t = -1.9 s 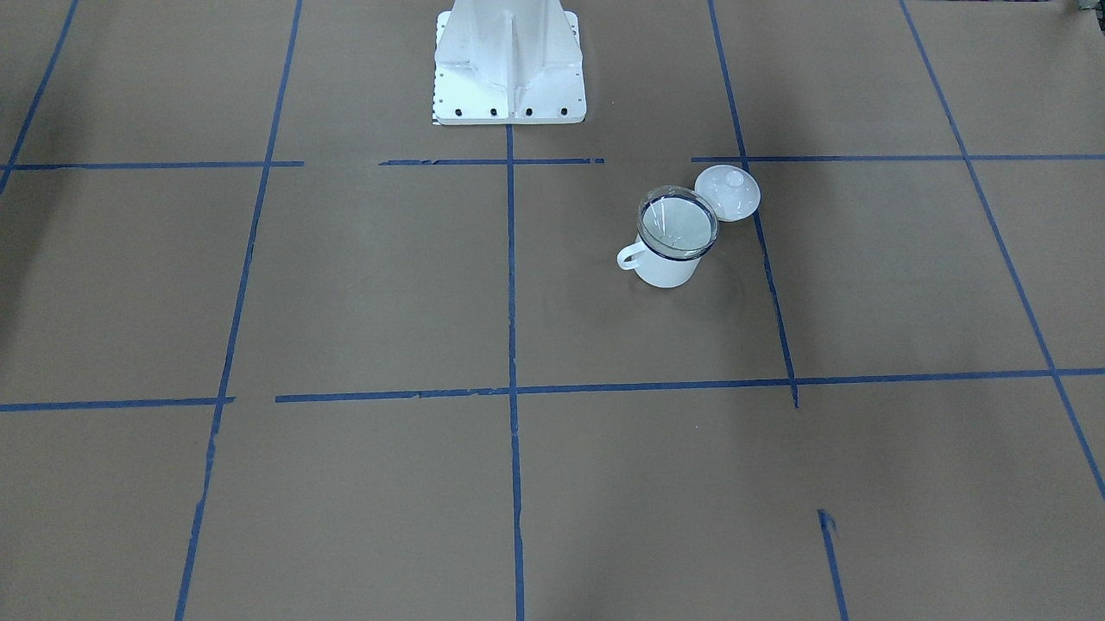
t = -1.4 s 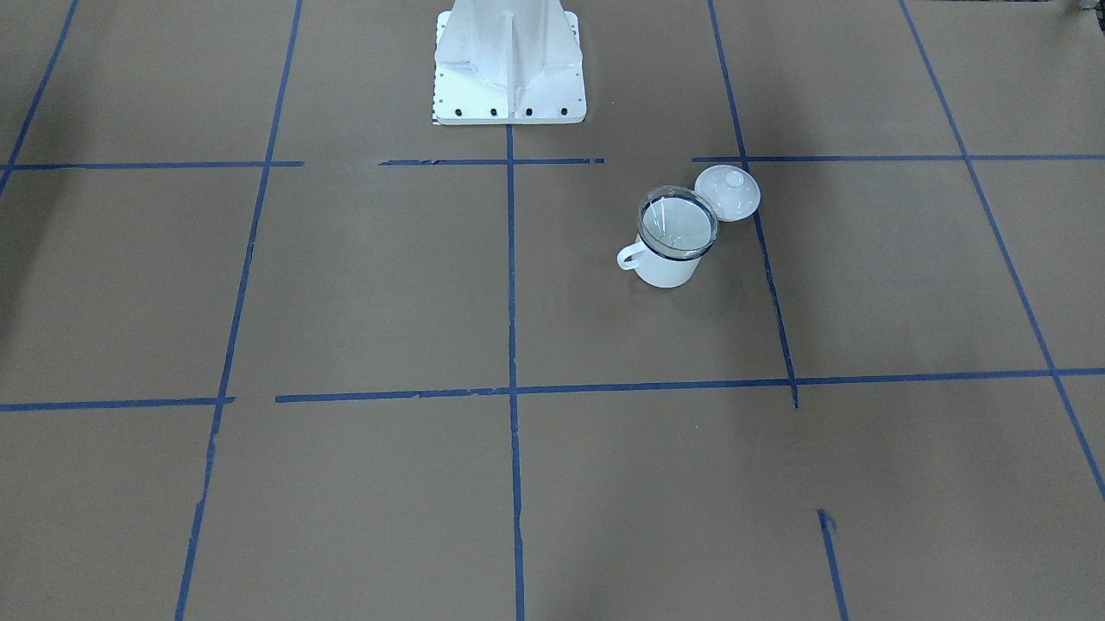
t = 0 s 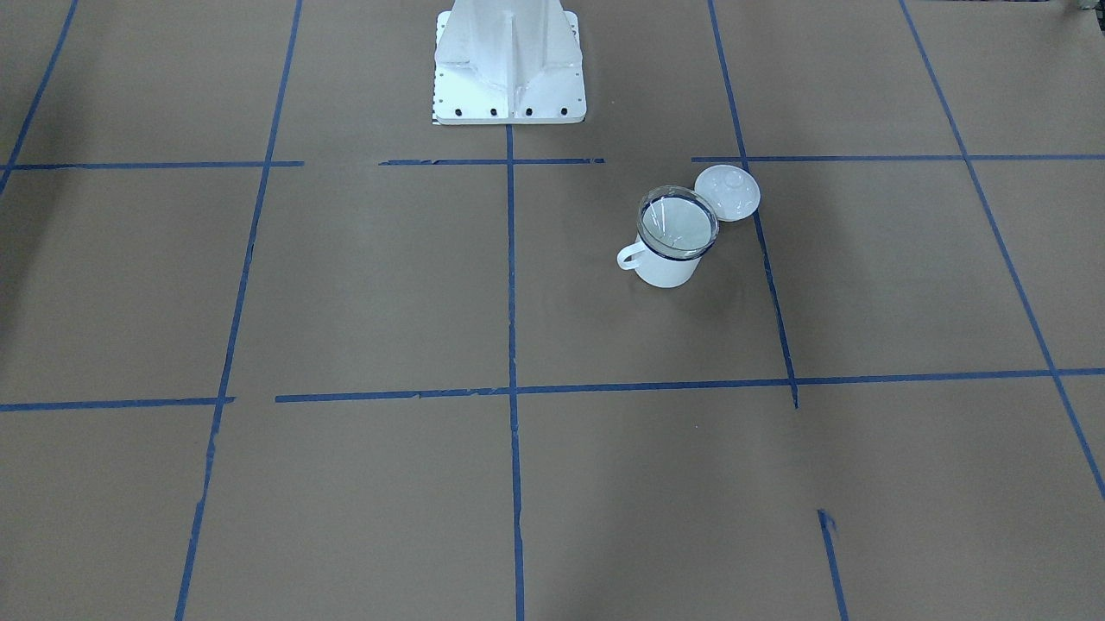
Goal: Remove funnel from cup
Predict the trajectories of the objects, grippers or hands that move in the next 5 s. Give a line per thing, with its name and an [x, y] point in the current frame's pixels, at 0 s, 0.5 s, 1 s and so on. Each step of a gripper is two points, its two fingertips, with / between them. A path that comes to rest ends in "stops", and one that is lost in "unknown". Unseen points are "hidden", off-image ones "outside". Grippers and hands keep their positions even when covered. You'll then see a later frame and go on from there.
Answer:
clear plastic funnel: [677, 226] [677, 226] [677, 226] [680, 225] [688, 223] [696, 220] [710, 229] [716, 294] [712, 401] [716, 477] [710, 493]
robot's left gripper: outside/[1068, 226] [938, 256]/[866, 241] [738, 238]/[674, 232] [679, 236]/[623, 237] [665, 237]/[627, 237] [649, 230]/[646, 230] [672, 208]/[669, 208] [681, 290]/[679, 291] [704, 439]/[703, 440] [711, 502]/[710, 504] [708, 499]/[703, 506]

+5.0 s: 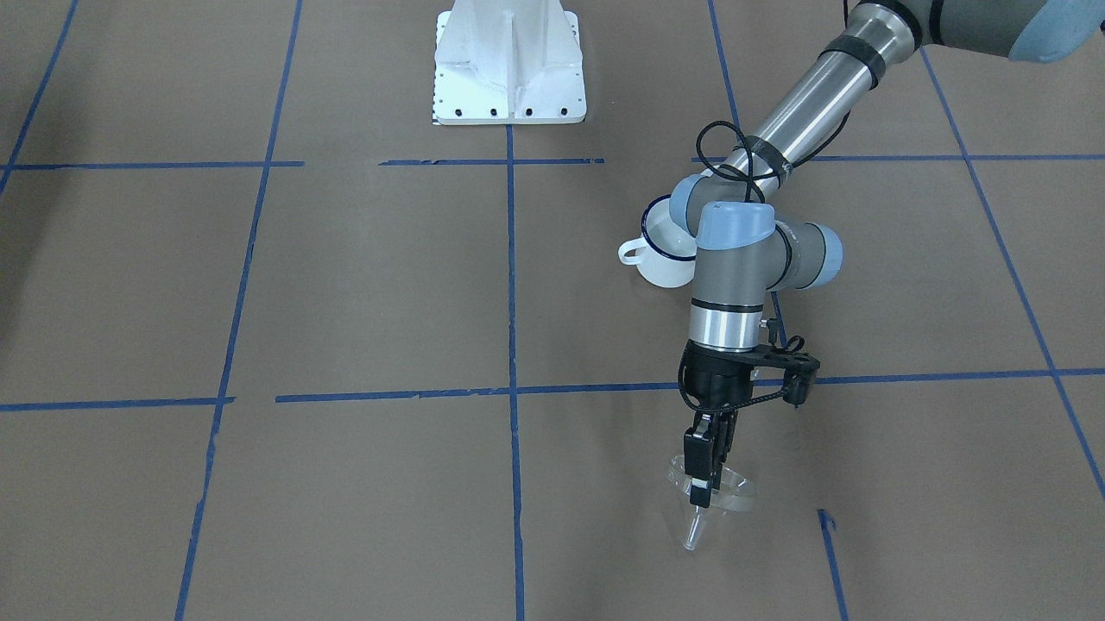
white round lid: hidden hidden hidden hidden [727, 191] [727, 191] [727, 191] [733, 183] [743, 170] [753, 158] [724, 171]
robot's left gripper: [708, 498]/[702, 506] [723, 434]/[685, 452] [818, 280]/[755, 285] [859, 177]/[795, 175] [792, 166]/[735, 164] [774, 179]/[721, 178] [764, 184]/[714, 183] [747, 185]/[712, 185] [736, 179]/[716, 179] [763, 153]/[743, 152] [745, 139]/[722, 140]

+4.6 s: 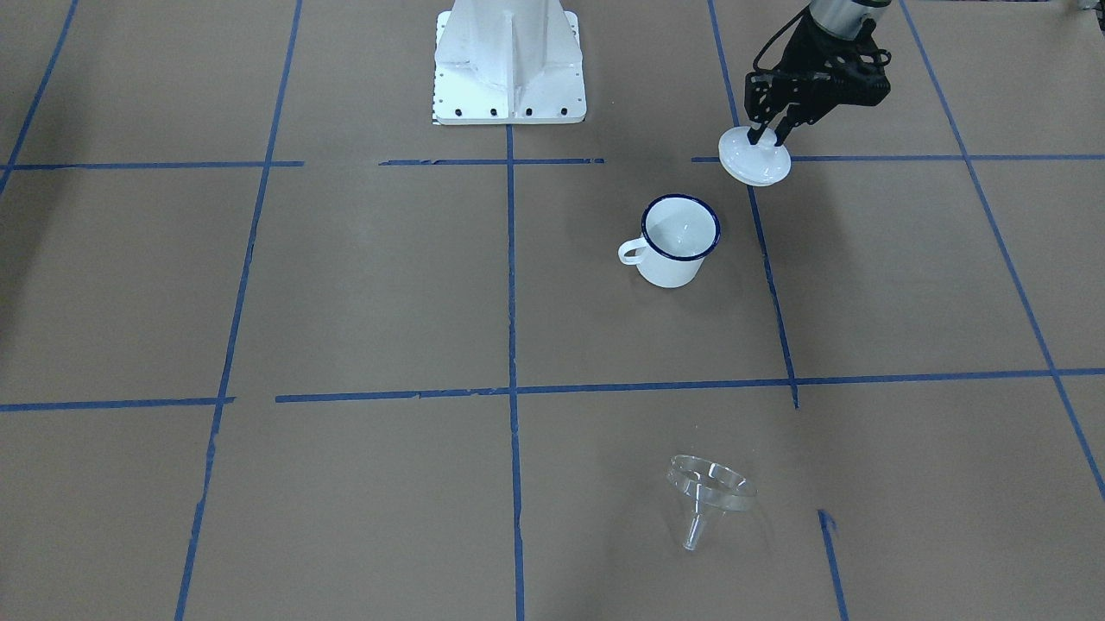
white round lid: [754, 155] [716, 175] [677, 195] [678, 202] [678, 208] [683, 215] [690, 222] stops
robot's left gripper: [771, 145]/[750, 144] [727, 144]/[703, 145] [692, 181]/[668, 184] [691, 195]/[667, 198] [693, 197]/[670, 200] [692, 200]/[669, 202] [702, 207]/[679, 210] [713, 215]/[689, 218] stops

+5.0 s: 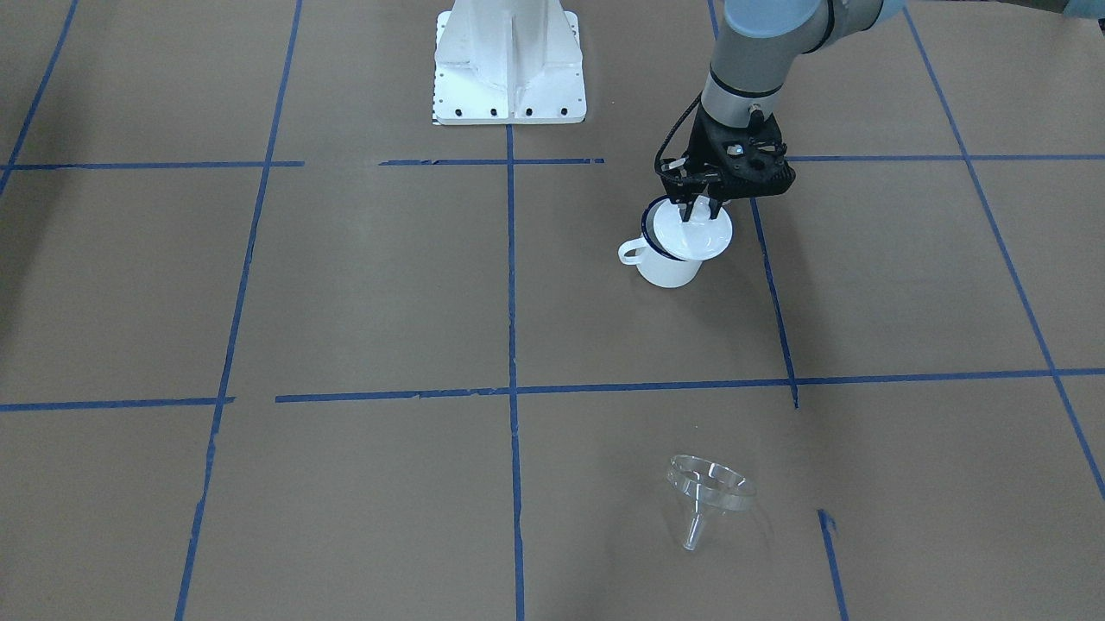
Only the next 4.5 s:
robot's left gripper: [708, 217]/[684, 219] [704, 213]/[681, 215] [701, 210]/[677, 212] [701, 212]/[678, 214] [703, 211]/[675, 213] [726, 201]/[664, 203] [862, 220]/[791, 209] outside/[1048, 202] outside outside

